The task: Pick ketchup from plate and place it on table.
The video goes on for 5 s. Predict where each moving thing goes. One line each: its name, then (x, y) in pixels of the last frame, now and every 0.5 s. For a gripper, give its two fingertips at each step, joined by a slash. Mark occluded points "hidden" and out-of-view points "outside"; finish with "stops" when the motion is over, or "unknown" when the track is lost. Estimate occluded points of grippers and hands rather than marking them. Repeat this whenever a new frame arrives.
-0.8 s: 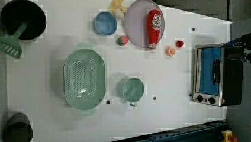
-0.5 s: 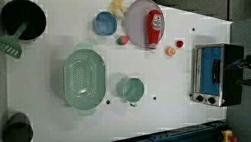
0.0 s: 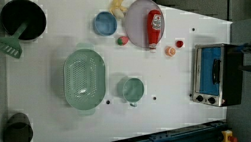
red ketchup bottle: (155, 29) (155, 29) (155, 29) (155, 29) (155, 29) (155, 29) (158, 30) (164, 33) (172, 44) (180, 57) (188, 69)
black robot gripper: (233, 50)/(239, 68) (196, 50)/(206, 61) (166, 48)/(179, 53) (157, 36)/(170, 41) (150, 30)/(163, 34) (147, 29)/(160, 33) (149, 31)/(162, 33) (155, 35)/(168, 36) (163, 45)/(176, 47) (171, 57)/(184, 59) (179, 69)/(192, 72)

